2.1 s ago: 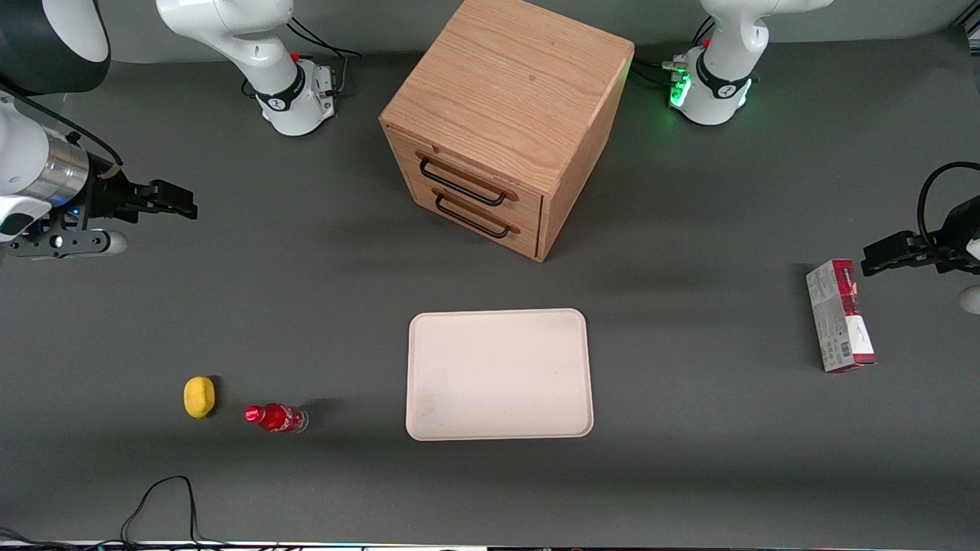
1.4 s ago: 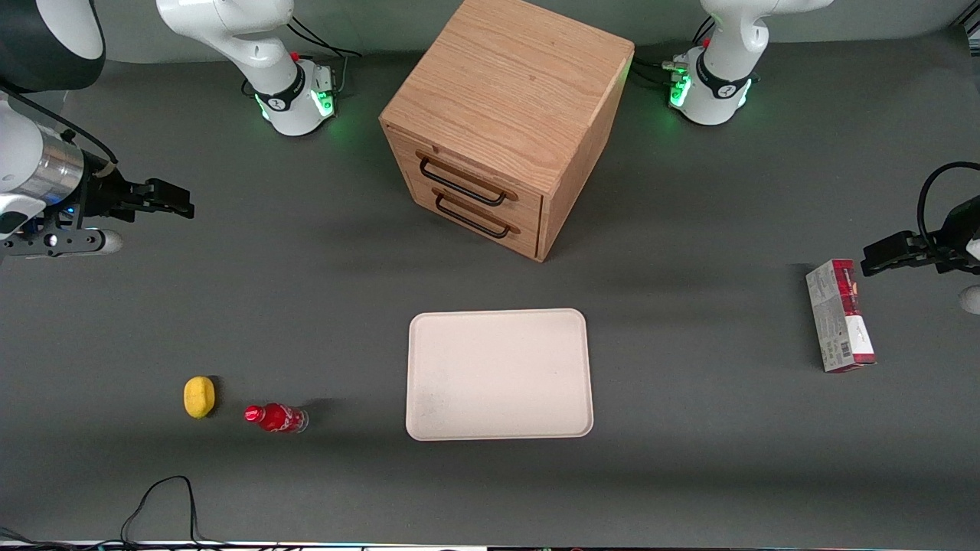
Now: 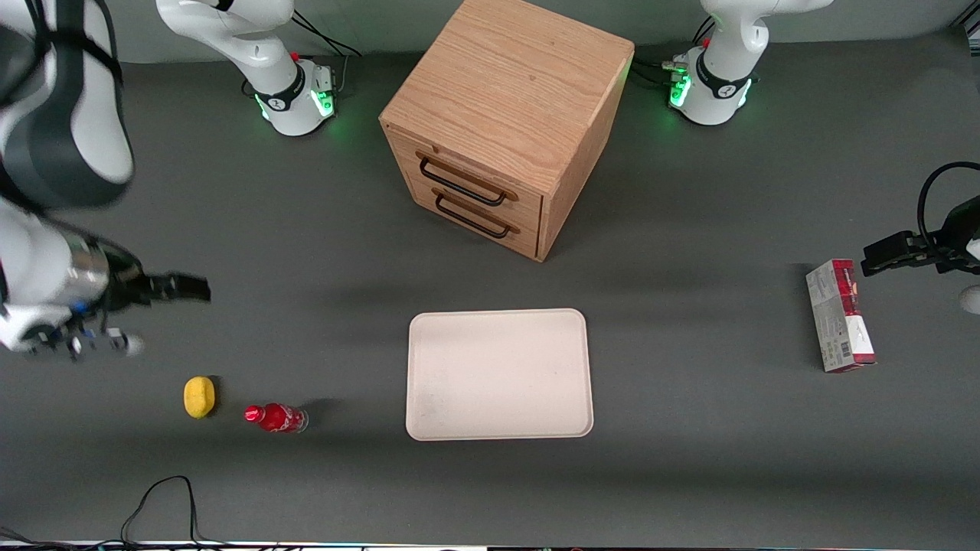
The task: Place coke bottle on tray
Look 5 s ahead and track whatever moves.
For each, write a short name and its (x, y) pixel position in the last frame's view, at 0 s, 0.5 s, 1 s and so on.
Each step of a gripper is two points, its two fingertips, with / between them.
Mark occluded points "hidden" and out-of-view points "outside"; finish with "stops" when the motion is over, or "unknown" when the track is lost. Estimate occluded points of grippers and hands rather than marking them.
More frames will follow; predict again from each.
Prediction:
red coke bottle: (277, 418) (277, 418) (277, 418) (277, 418) (277, 418) (277, 418) (277, 418) (282, 417) (283, 416) (255, 389) (254, 361)
gripper: (152, 299)/(207, 295) (187, 382)/(239, 377) (207, 409)/(257, 403) (220, 416)/(269, 409) (220, 419)/(270, 413) (228, 422)/(275, 416) (230, 423)/(275, 417) (258, 421)/(274, 419) (258, 421)/(274, 419) (228, 403)/(246, 400) (174, 329)/(194, 325)

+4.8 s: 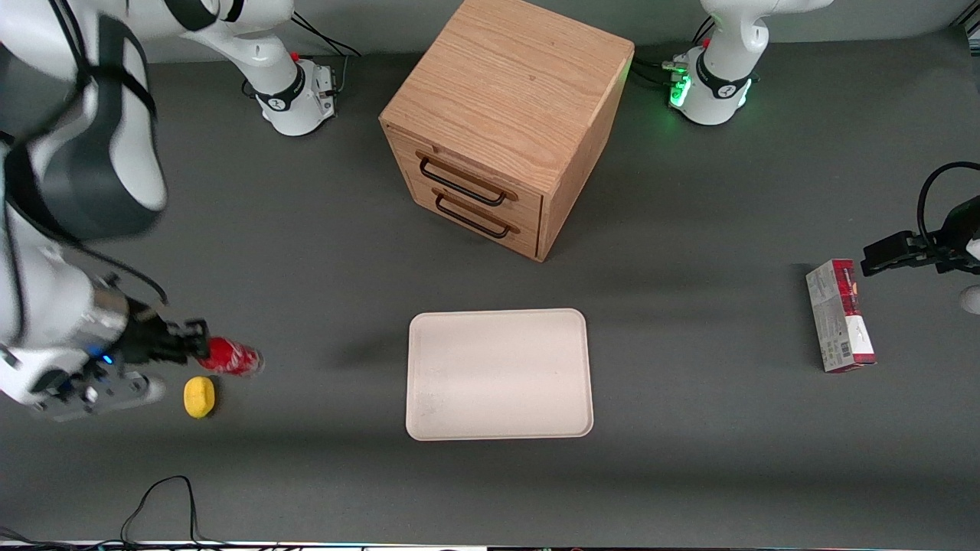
red coke bottle: (227, 357) (289, 366) (351, 376) (400, 386) (414, 398) stops
gripper: (189, 359)/(208, 355) (196, 316)/(216, 311) (319, 351)/(337, 345) (379, 384)/(395, 379) (391, 396)/(406, 392) (394, 402)/(410, 397) (388, 404)/(419, 394) (379, 404)/(425, 391) (372, 396)/(420, 383) (276, 331)/(329, 323) (182, 240)/(233, 237)

